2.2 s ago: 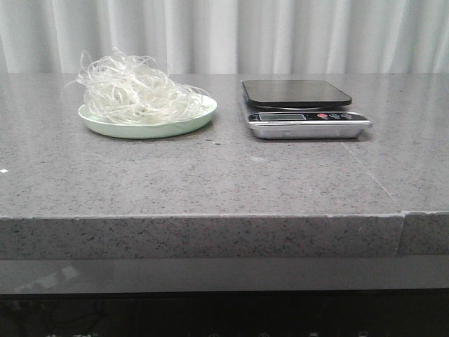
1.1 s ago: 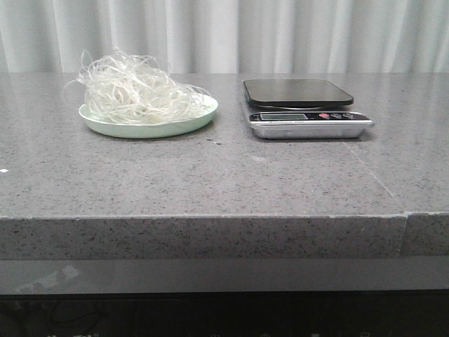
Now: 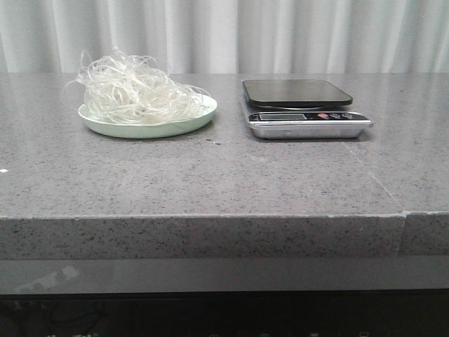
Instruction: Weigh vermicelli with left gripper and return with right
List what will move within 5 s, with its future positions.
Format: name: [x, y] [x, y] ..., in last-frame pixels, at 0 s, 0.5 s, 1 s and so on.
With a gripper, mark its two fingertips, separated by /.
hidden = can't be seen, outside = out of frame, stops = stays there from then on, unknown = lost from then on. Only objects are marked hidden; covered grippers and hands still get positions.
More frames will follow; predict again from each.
white vermicelli bundle: [137, 93] [137, 93] [137, 93] [137, 93] [138, 95] [139, 97] [165, 76] [218, 28] [270, 17] [293, 51] [286, 70]
left gripper: outside outside outside outside [71, 37]/[125, 42] [101, 79]/[152, 90] [118, 80]/[140, 84] outside outside outside [275, 19]/[307, 21]

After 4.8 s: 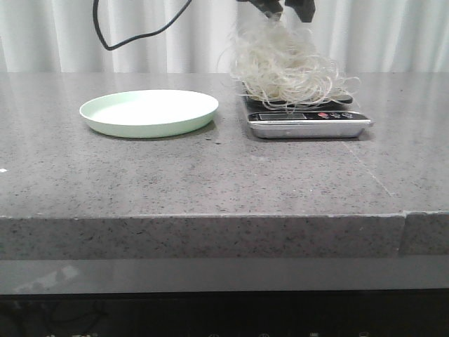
white vermicelli bundle: [286, 70] [286, 70] [286, 70] [286, 70] [286, 70] [286, 70] [286, 70] [286, 71] [286, 74] [282, 67] [246, 33]
right gripper: outside outside outside outside outside outside outside [268, 18]/[316, 21] [247, 59]/[289, 55] [258, 47]/[279, 42] [257, 8]/[276, 6]

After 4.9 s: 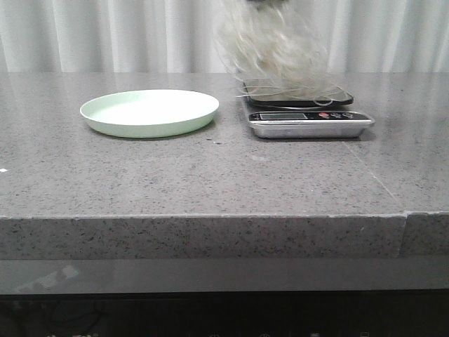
white vermicelli bundle: [274, 45] [172, 3] [152, 54] [138, 94] stops
right gripper: [257, 8]/[276, 6] outside outside [130, 36]/[169, 34] outside outside outside outside outside outside outside

